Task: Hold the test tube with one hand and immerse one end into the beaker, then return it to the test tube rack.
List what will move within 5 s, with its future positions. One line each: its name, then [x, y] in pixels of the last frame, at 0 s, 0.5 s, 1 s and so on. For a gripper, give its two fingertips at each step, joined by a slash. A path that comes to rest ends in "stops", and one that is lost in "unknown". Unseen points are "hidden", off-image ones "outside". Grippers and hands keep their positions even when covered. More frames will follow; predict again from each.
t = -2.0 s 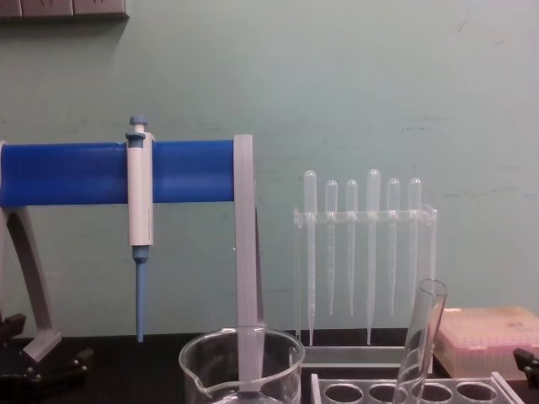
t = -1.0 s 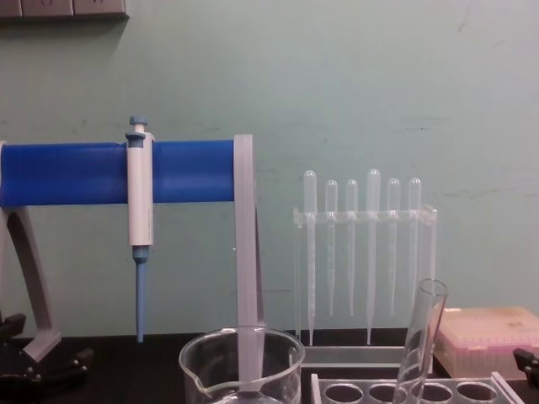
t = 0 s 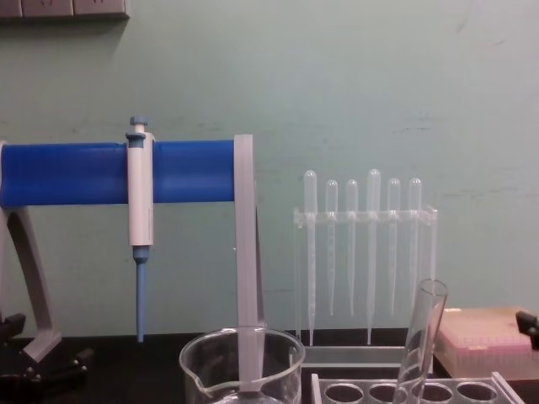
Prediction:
glass test tube with liquid: [413, 387] [413, 387] [413, 387] [413, 387] [413, 387] [413, 387] [412, 387] [412, 386] [408, 342] [403, 250] [399, 205]
right black gripper: [520, 320]/[537, 284] [531, 324]/[537, 279] outside [438, 383]/[446, 318] [407, 372]/[420, 310] [400, 363]/[412, 312] [403, 354]/[412, 317] [408, 345]/[413, 321] [405, 289]/[410, 272] [398, 192]/[403, 181] [393, 143]/[399, 134]

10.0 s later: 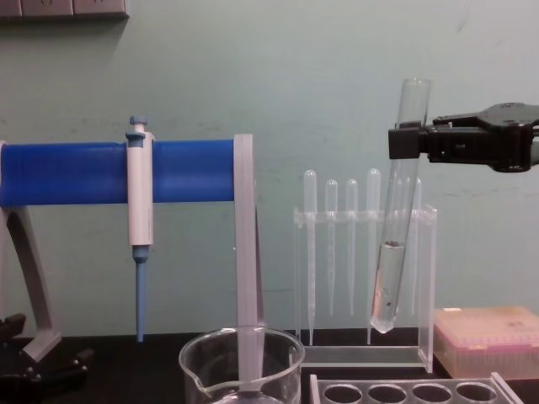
glass test tube with liquid: [399, 205] [351, 157] [285, 172] [260, 238] [255, 290] [254, 328] [255, 352] [260, 359] stops
right black gripper: [393, 143]/[399, 135] [347, 91]/[355, 85] [275, 106]/[283, 100] [245, 173]/[257, 163] [239, 230]/[251, 217] [238, 274]/[251, 259] [238, 303]/[252, 286] [242, 309]/[255, 293] stops

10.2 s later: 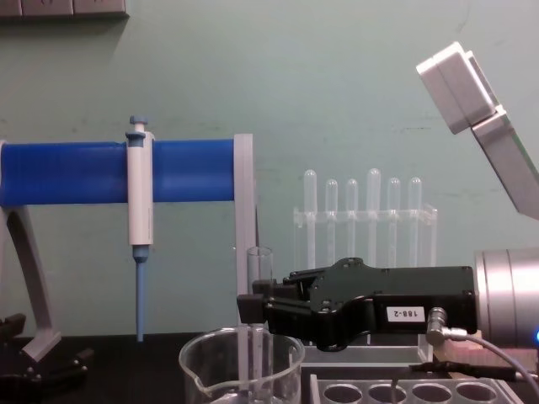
glass test tube with liquid: [261, 358] [258, 335] [254, 313] [307, 286] [359, 258] [412, 231] [417, 281] [411, 301] [407, 340] [404, 362] [401, 368]
right black gripper: [243, 308]/[256, 292] [240, 282]/[253, 266] [237, 255]/[251, 241] [294, 225]/[305, 212] [350, 195]/[360, 183] [407, 165]/[414, 154] [410, 221]/[419, 207] [402, 245]/[412, 230] [395, 289]/[406, 273] [392, 313]/[404, 296] [391, 321]/[402, 304]

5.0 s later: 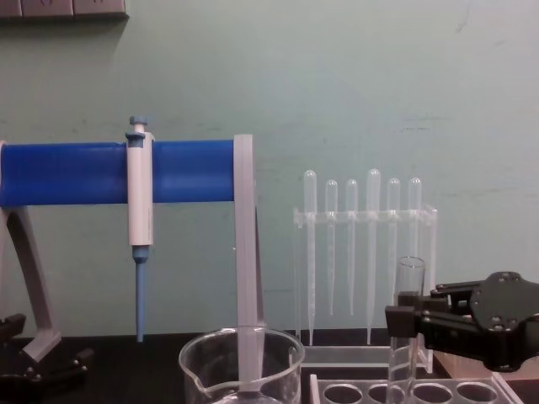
glass test tube with liquid: [401, 368] [400, 370] [402, 377] [407, 388] stops
right black gripper: [391, 321]/[402, 304] [390, 323]/[401, 306] [386, 328]/[400, 304] [378, 322]/[400, 286] [384, 273]/[417, 235] [437, 258]/[493, 242] [462, 266]/[528, 258] [468, 288]/[535, 279] [470, 297]/[537, 287] stops

